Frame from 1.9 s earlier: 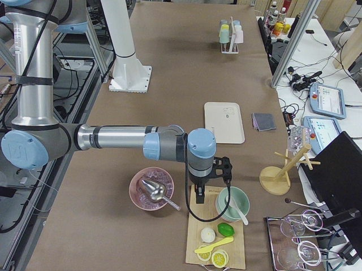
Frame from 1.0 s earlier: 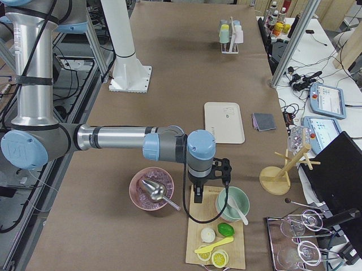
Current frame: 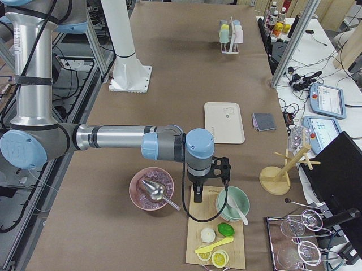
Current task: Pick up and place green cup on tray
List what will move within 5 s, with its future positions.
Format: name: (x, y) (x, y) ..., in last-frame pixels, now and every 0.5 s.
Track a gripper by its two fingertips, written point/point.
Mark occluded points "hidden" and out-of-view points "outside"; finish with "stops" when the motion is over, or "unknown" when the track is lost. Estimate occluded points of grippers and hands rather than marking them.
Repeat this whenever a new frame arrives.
robot's left gripper: outside outside outside outside (211, 7)/(211, 13) (212, 24)/(204, 33) (213, 28)/(204, 34) (215, 31)/(208, 32) (218, 37)/(212, 34) (220, 39)/(215, 35) (224, 39)/(218, 35)
robot's right gripper: (198, 176)/(198, 198) (194, 174)/(194, 195) (194, 166)/(195, 186) (209, 144)/(210, 162) (222, 139)/(225, 154) (230, 137)/(233, 151) (234, 138)/(237, 150) (231, 139)/(234, 151) (229, 137)/(232, 148) stops

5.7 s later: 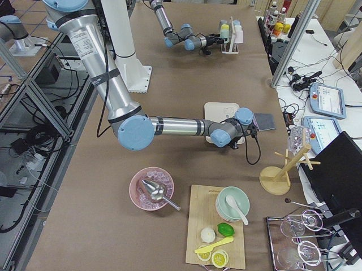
green cup: (224, 36) (224, 36) (224, 36) (225, 35) (225, 33) (225, 32) (225, 29) (225, 26) (225, 23) (226, 29) (226, 36)
cream rectangular tray: (224, 123) (223, 120) (222, 118) (220, 108) (216, 93) (213, 78) (203, 76) (199, 77) (199, 78) stops
robot's left gripper: (227, 39)/(221, 35) (227, 39)/(221, 35) (228, 39)/(222, 35) (228, 37)/(223, 34) (227, 36)/(223, 33) (227, 35)/(223, 32) (228, 32)/(224, 28) (227, 28)/(223, 24) (228, 25)/(224, 22) (230, 26)/(227, 26) (229, 35)/(224, 41)
robot's right gripper: (229, 143)/(230, 145) (229, 142)/(230, 143) (231, 139)/(231, 139) (231, 128)/(231, 129) (230, 109)/(230, 110) (220, 93)/(220, 93) (204, 89)/(204, 90) (200, 91)/(200, 92) (202, 91)/(202, 92) (202, 93)/(202, 94) (205, 92)/(205, 100)

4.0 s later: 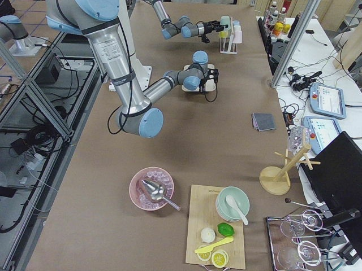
green cup: (225, 23) (226, 29) (226, 36) (217, 50) (213, 57) (208, 63) (204, 68) (205, 68) (206, 68) (206, 70) (206, 72)
robot's left gripper: (228, 25)/(224, 22) (230, 26)/(227, 26) (229, 35)/(224, 41) (224, 49)/(216, 56) (218, 59)/(209, 64) (212, 64)/(203, 67) (207, 69)/(198, 71) (207, 69)/(199, 71) (210, 68)/(202, 71) (212, 69)/(204, 72) (209, 72)/(202, 75)
robot's right gripper: (202, 91)/(202, 92) (202, 93)/(202, 94) (205, 92)/(205, 100) (217, 100)/(220, 111) (226, 125)/(231, 139) (212, 162)/(217, 181) (196, 182)/(198, 203) (195, 185)/(196, 206) stops

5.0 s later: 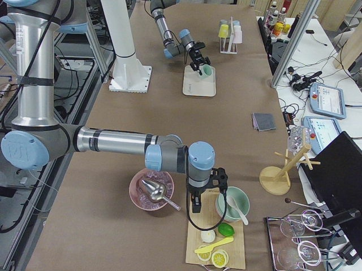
robot's left gripper: (210, 71)/(202, 74) (207, 73)/(200, 76) (207, 73)/(199, 76) (207, 73)/(199, 76) (208, 71)/(197, 75) (208, 70)/(198, 73) (216, 66)/(206, 71) (236, 54)/(228, 63) (245, 34)/(239, 44) (244, 11)/(241, 19) outside/(235, 4)

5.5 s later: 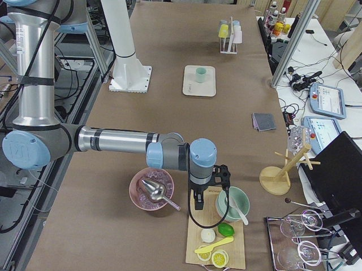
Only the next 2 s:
robot's left gripper: outside outside outside outside/(202, 3) outside/(199, 2)

